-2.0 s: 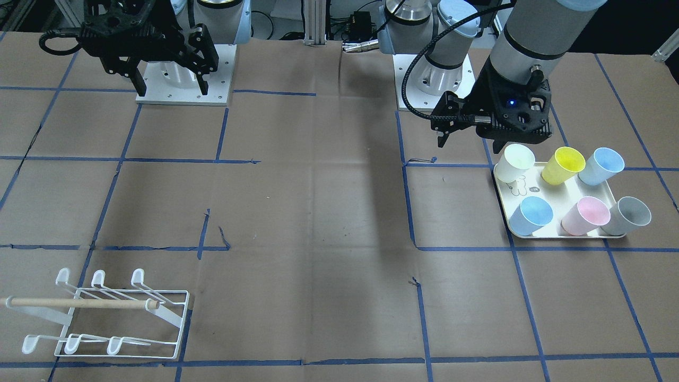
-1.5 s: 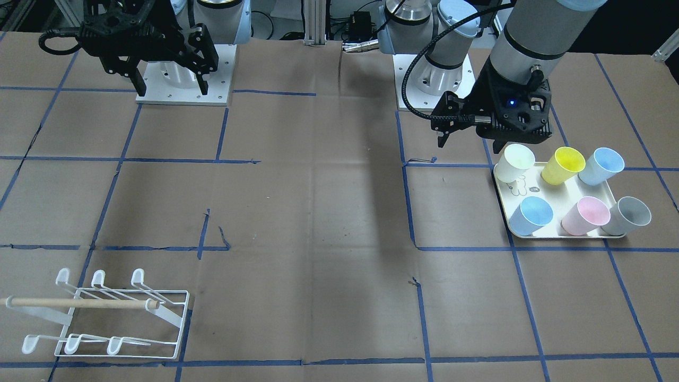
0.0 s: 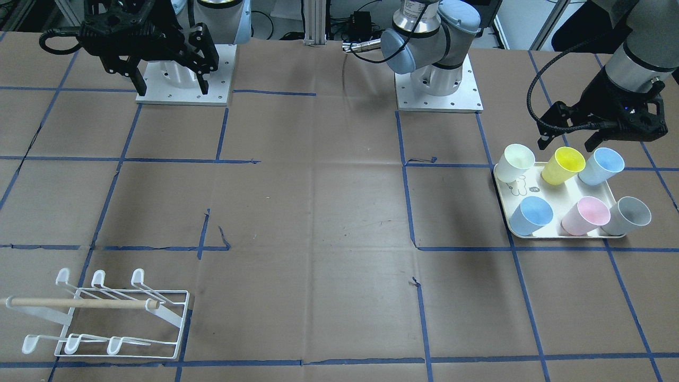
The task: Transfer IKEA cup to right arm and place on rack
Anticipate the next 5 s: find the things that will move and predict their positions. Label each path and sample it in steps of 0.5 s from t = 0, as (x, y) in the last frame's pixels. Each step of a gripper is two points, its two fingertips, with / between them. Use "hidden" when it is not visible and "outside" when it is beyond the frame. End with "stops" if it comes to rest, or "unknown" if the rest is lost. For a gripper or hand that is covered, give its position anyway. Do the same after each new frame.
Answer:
light blue cup: (530, 215) (530, 215) (530, 215) (530, 215) (530, 215) (530, 215) (545, 213) (557, 207) (543, 199) (504, 211) (460, 228)
robot's left gripper: (584, 149)/(541, 147) (570, 176)/(530, 174) (545, 201)/(510, 199) (536, 206)/(502, 204) (533, 208)/(501, 206) (522, 209)/(517, 209) (532, 208)/(531, 208) (558, 193)/(557, 193) (539, 179)/(538, 179) (502, 190)/(501, 189) (453, 199)/(452, 198)
robot's right gripper: (204, 92)/(148, 94) (204, 92)/(148, 94) (204, 92)/(148, 94) (204, 92)/(148, 94) (204, 92)/(148, 94) (204, 92)/(148, 94) (204, 92)/(148, 94) (204, 92)/(148, 94) (204, 95)/(148, 97) (217, 144)/(162, 145) (262, 178)/(215, 186)

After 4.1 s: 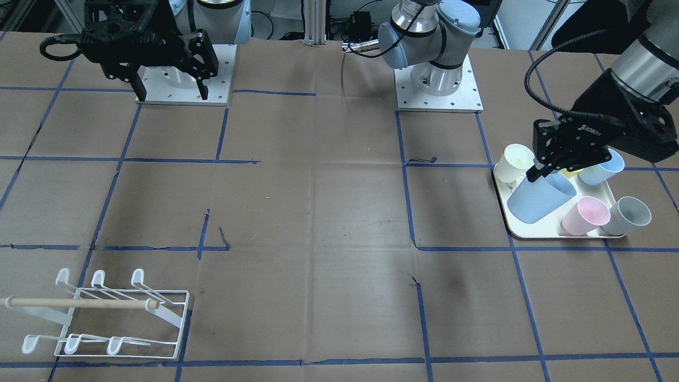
light blue cup: (541, 197) (497, 214) (451, 225) (406, 216) (377, 225) (348, 235) (330, 228) (321, 210) (318, 203) (316, 198) (315, 198)
robot's left gripper: (532, 180)/(531, 179) (494, 191)/(493, 191) (445, 198)/(444, 197) (399, 184)/(398, 183) (368, 201)/(367, 200) (347, 219)/(346, 218) (327, 199)/(326, 198) (321, 183)/(320, 182) (318, 176)/(318, 175) stops
robot's right gripper: (204, 98)/(148, 100) (226, 152)/(171, 156) (268, 183)/(223, 191) (287, 186)/(265, 194) (284, 188)/(282, 192) (292, 187)/(290, 191) (292, 186)/(290, 191) (302, 182)/(297, 187) (306, 190)/(301, 195) (308, 203)/(304, 206) (310, 209)/(305, 210)

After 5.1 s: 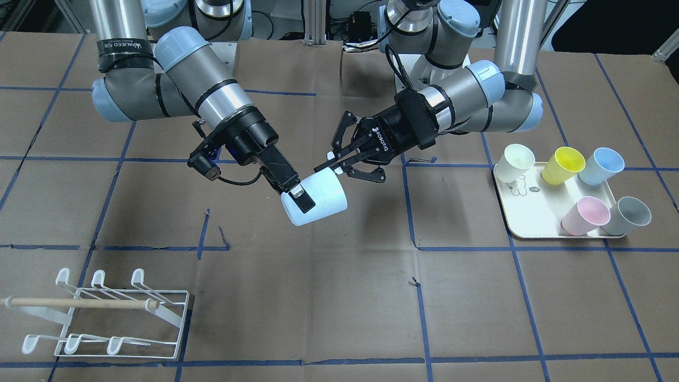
light blue cup: (315, 197) (314, 197) (314, 197) (315, 195) (298, 203) (250, 228) (196, 258) (125, 307) (88, 340) (82, 355) (101, 354)
robot's left gripper: (316, 174)/(315, 173) (316, 174)/(315, 172) (316, 173)/(315, 172) (322, 180)/(312, 163) (350, 183)/(323, 135) (397, 180)/(369, 135) (429, 216)/(399, 183) (451, 225)/(414, 216) (488, 173)/(447, 179) (496, 136)/(449, 143) (497, 127)/(450, 132)
robot's right gripper: (310, 209)/(306, 210) (311, 211)/(307, 212) (313, 212)/(309, 212) (313, 211)/(309, 212) (312, 213)/(308, 214) (278, 228)/(268, 236) (205, 262)/(171, 275) (143, 313)/(92, 324) (90, 357)/(37, 365) (97, 367)/(47, 374) (120, 361)/(74, 369)

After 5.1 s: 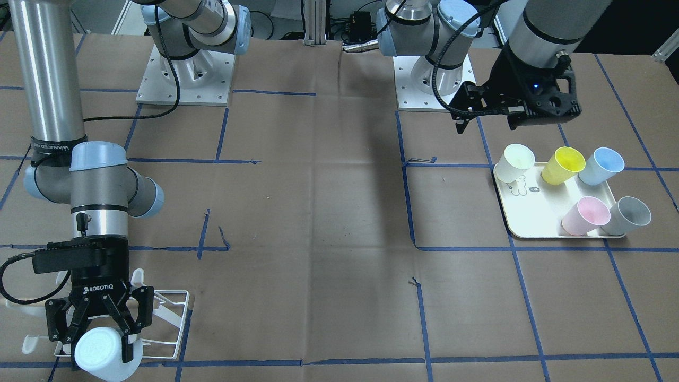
light blue cup: (107, 353) (113, 353) (120, 353) stops
white cup: (515, 163) (515, 163) (515, 163) (515, 163) (515, 163) (515, 163) (515, 163) (515, 163) (519, 163) (554, 160) (589, 158)
robot's left gripper: (507, 126)/(460, 130) (544, 116)/(502, 116) (544, 105)/(507, 103) (545, 120)/(508, 119) (526, 143)/(492, 143) (520, 157)/(487, 156) (519, 162)/(489, 162) (507, 163)/(500, 163) (514, 158)/(513, 158) (553, 140)/(552, 140) (584, 151)/(583, 151)
robot's right gripper: (124, 362)/(79, 370) (131, 361)/(81, 370) (134, 356)/(72, 367) (125, 343)/(55, 356) (185, 288)/(113, 312) (265, 222)/(204, 258) (283, 208)/(233, 247) (282, 209)/(233, 249) (280, 209)/(230, 249) (280, 208)/(231, 247) (275, 204)/(246, 238)

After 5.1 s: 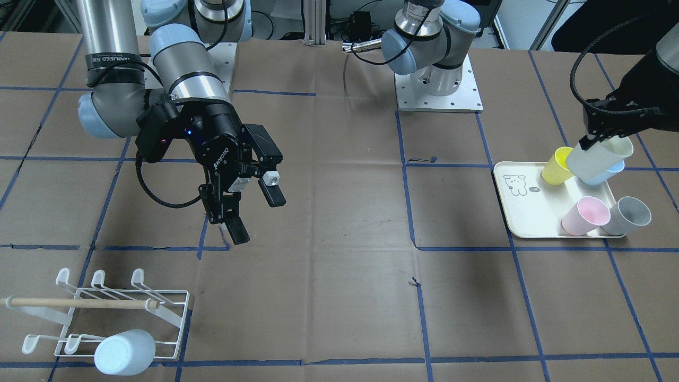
white cup: (599, 157) (570, 216) (518, 232) (466, 249) (418, 248) (380, 221) (361, 214) (343, 207) (331, 203) stops
robot's left gripper: (582, 162)/(581, 161) (557, 201)/(556, 200) (507, 217)/(506, 216) (463, 244)/(461, 242) (409, 225)/(408, 224) (343, 186)/(342, 185) (329, 180)/(329, 179) (329, 183)/(328, 182) (324, 183)/(323, 182) stops
robot's right gripper: (274, 202)/(250, 233) (268, 201)/(261, 226) (268, 202)/(262, 226) (267, 204)/(262, 227) (267, 205)/(261, 227) (267, 206)/(261, 228) (267, 208)/(262, 228) (272, 209)/(274, 222) (292, 203)/(295, 213) (299, 206)/(301, 215) (309, 209)/(309, 217)

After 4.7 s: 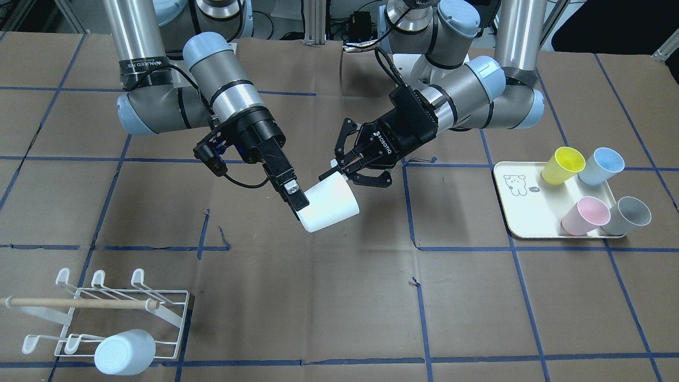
white cup: (327, 203) (326, 202) (326, 201) (326, 201) (326, 200) (326, 199) (326, 198) (324, 198) (282, 216) (240, 234) (175, 260)
robot's left gripper: (321, 183)/(320, 182) (321, 183)/(320, 182) (321, 182)/(320, 181) (321, 182)/(320, 181) (321, 181)/(320, 180) (321, 181)/(320, 180) (333, 195)/(317, 172) (363, 193)/(332, 148) (422, 185)/(390, 139) (467, 226)/(431, 194) (478, 234)/(435, 228)
robot's right gripper: (302, 207)/(305, 216) (311, 210)/(311, 217) (313, 212)/(313, 218) (319, 217)/(317, 222) (321, 219)/(319, 223) (323, 223)/(322, 225) (324, 222)/(322, 225) (323, 222)/(322, 225) (302, 236)/(302, 239) (244, 253)/(234, 265) (199, 272)/(171, 288)

